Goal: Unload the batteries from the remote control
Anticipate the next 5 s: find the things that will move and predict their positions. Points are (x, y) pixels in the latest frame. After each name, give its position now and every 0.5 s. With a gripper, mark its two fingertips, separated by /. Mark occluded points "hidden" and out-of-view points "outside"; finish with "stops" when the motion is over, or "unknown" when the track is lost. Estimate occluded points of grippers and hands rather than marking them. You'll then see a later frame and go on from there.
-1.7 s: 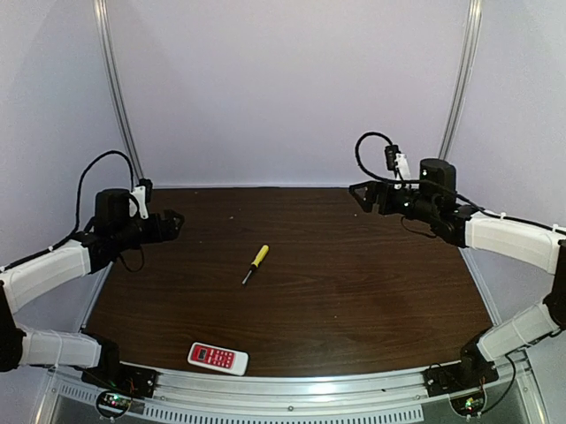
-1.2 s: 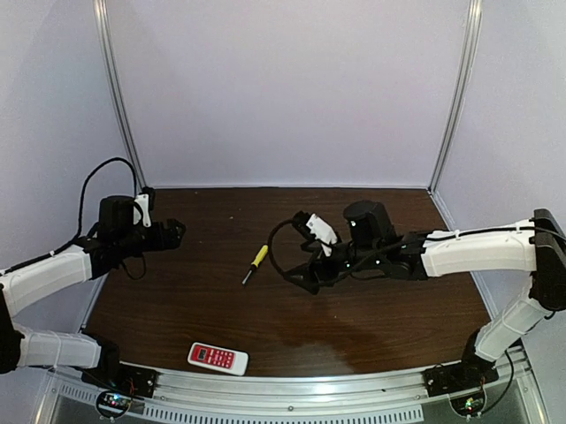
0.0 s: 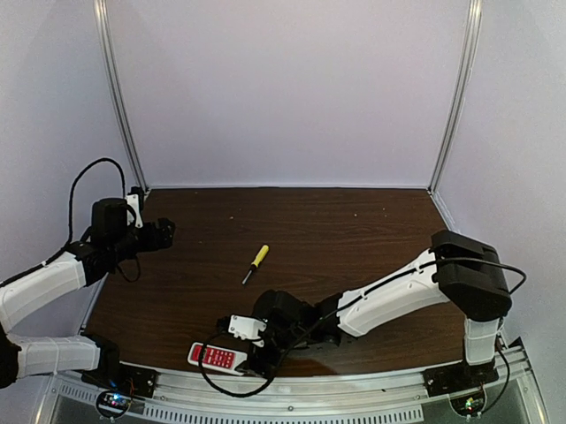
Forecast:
white remote control with red keypad: (218, 359) (215, 357) (216, 358) (216, 354) (222, 341) (268, 293) (298, 269) (310, 261) (306, 271) (297, 280) (289, 285)
left gripper: (174, 225)/(168, 221) (174, 225)/(168, 221) (174, 225)/(168, 221) (174, 225)/(168, 221) (178, 227)/(171, 223) (203, 229)/(195, 225) (229, 234)/(212, 216) (240, 243)/(227, 212) (243, 257)/(237, 220) (250, 271)/(253, 234) (259, 280)/(265, 251)
right gripper: (236, 369)/(242, 344) (231, 376)/(237, 346) (223, 375)/(230, 346) (224, 367)/(226, 345) (231, 354)/(233, 337) (275, 308)/(280, 294) (303, 284)/(311, 273) (315, 276)/(323, 267) (316, 285)/(322, 277) (309, 293)/(314, 285) (303, 296)/(307, 288)

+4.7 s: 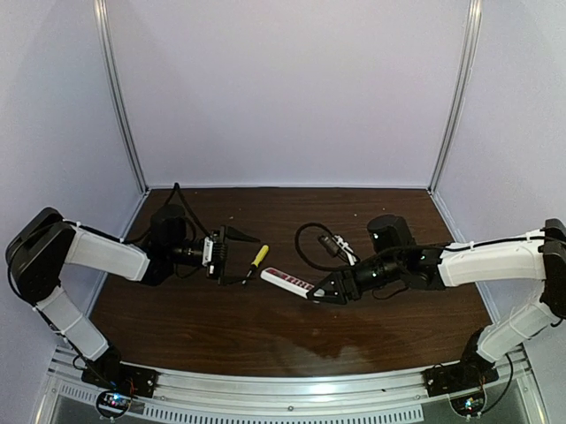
white remote control with red keypad: (293, 284) (286, 285) (279, 286) (278, 286) (278, 280) (278, 263) (260, 244) (247, 232) (249, 232) (249, 235) (250, 238)
white battery cover: hidden hidden hidden hidden (299, 289) (299, 269) (281, 244) (269, 230) (270, 230) (270, 232) (272, 235)
left gripper: (254, 278)/(261, 241) (263, 282)/(269, 260) (272, 286)/(276, 278) (272, 288)/(276, 280) (272, 283)/(274, 276) (274, 266)/(272, 260) (260, 244)/(257, 240) (250, 232)/(246, 229) (250, 231)/(247, 229) (249, 234)/(246, 232) (249, 237)/(247, 236)
right gripper: (306, 296)/(310, 288) (301, 295)/(305, 288) (296, 295)/(299, 288) (294, 289)/(297, 283) (306, 264)/(312, 260) (325, 246)/(331, 243) (332, 239)/(338, 238) (327, 246)/(335, 245) (313, 262)/(325, 258) (290, 273)/(304, 268) (278, 260)/(294, 257)

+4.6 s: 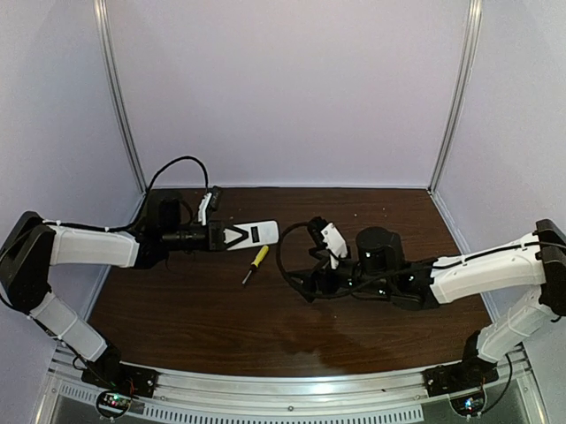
white remote control with red keypad: (249, 236) (251, 239) (254, 241) (256, 240) (257, 241) (258, 244) (260, 247) (259, 252) (256, 266) (255, 288) (256, 308)
white battery cover: (270, 232) (272, 236) (276, 239) (278, 238) (279, 239) (280, 242) (282, 246) (281, 251) (279, 265) (277, 287) (279, 307)
left gripper: (249, 235)/(246, 233) (249, 238)/(247, 237) (251, 239)/(249, 239) (252, 239)/(250, 239) (253, 240)/(251, 240) (254, 243)/(253, 244) (256, 245)/(254, 246) (255, 250)/(253, 251) (252, 265)/(251, 266) (251, 286)/(250, 288) (252, 306)/(251, 308)
right gripper: (284, 276)/(299, 271) (276, 253)/(292, 251) (273, 244)/(287, 239) (274, 245)/(285, 236) (274, 245)/(282, 238) (273, 244)/(279, 241) (275, 246)/(280, 245) (275, 251)/(280, 251) (274, 267)/(279, 265) (271, 282)/(278, 282) (273, 291)/(281, 295)

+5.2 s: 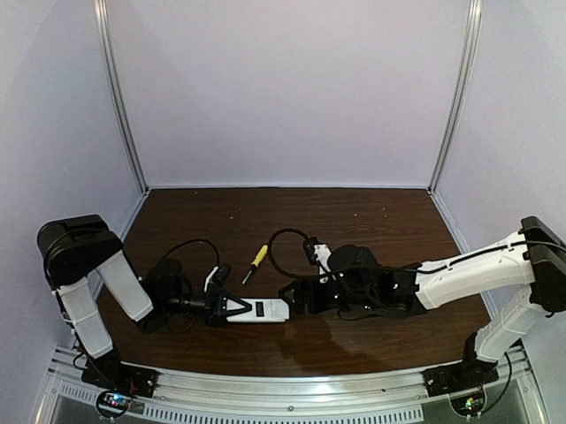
white remote control with red keypad: (256, 310) (259, 302) (258, 298) (258, 297) (258, 296) (258, 294) (257, 293) (256, 291) (256, 289) (248, 281) (248, 280)
white battery cover: (279, 309) (282, 301) (282, 296) (287, 295) (289, 294) (291, 293) (291, 293) (291, 291) (293, 294) (312, 334) (312, 334)
left gripper: (252, 307)/(251, 310) (255, 300)/(254, 302) (254, 296)/(253, 299) (254, 296)/(253, 298) (253, 294)/(252, 297) (254, 293)/(253, 296) (252, 291)/(251, 294) (252, 289)/(251, 292) (251, 287)/(251, 290) (244, 280)/(243, 283) (244, 279)/(243, 282)
right gripper: (278, 292)/(284, 296) (274, 301)/(280, 303) (273, 297)/(279, 300) (278, 294)/(282, 297) (280, 292)/(284, 296) (280, 290)/(285, 295) (280, 289)/(284, 294) (279, 288)/(284, 292) (281, 287)/(286, 291) (303, 295)/(309, 300) (289, 302)/(300, 300)

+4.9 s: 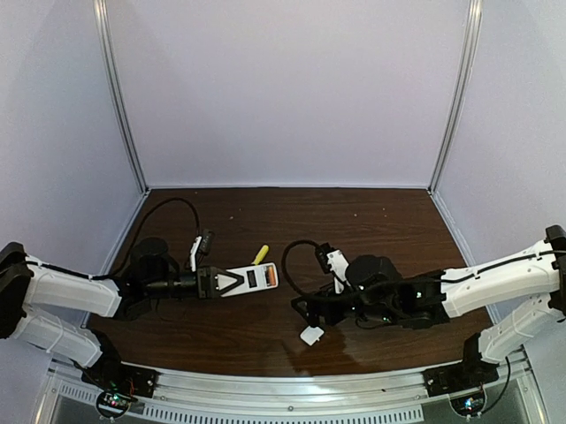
white remote control with red keypad: (248, 280) (251, 282) (253, 283) (255, 286) (256, 288) (253, 290) (274, 288) (279, 292) (279, 294) stops
left gripper: (244, 279)/(243, 282) (246, 281)/(245, 284) (247, 282)/(246, 284) (248, 285)/(247, 288) (249, 286)/(248, 289) (248, 284)/(245, 292) (243, 274)/(230, 279) (239, 276)/(234, 278) (238, 276)/(234, 278) (236, 275)/(233, 277) (234, 272)/(231, 274)
right gripper: (291, 303)/(301, 302) (276, 293)/(292, 287) (262, 294)/(281, 283) (267, 292)/(278, 284) (261, 292)/(268, 287) (259, 292)/(264, 290) (275, 290)/(279, 289) (279, 292)/(282, 292) (278, 290)/(283, 294) (276, 287)/(282, 297) (276, 284)/(282, 291)

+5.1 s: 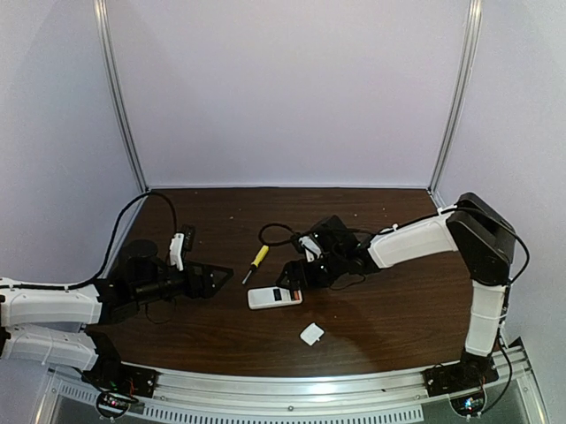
yellow-handled screwdriver: (256, 263) (256, 263) (256, 263) (256, 263) (257, 263) (257, 263) (256, 261) (252, 253) (256, 255) (267, 264) (276, 272)
left gripper: (233, 271)/(230, 273) (236, 269)/(233, 269) (246, 263)/(241, 272) (252, 266)/(241, 284) (256, 268)/(242, 287) (256, 270)/(246, 285) (251, 271)/(246, 277) (246, 264)/(241, 268) (248, 268)/(244, 271) (257, 277)/(253, 280) (265, 284)/(261, 286)
right gripper: (276, 283)/(282, 288) (297, 265)/(301, 269) (312, 279)/(316, 282) (317, 288)/(321, 291) (318, 291)/(322, 293) (319, 291)/(324, 293) (320, 291)/(324, 293) (319, 289)/(323, 291) (308, 292)/(313, 293) stops

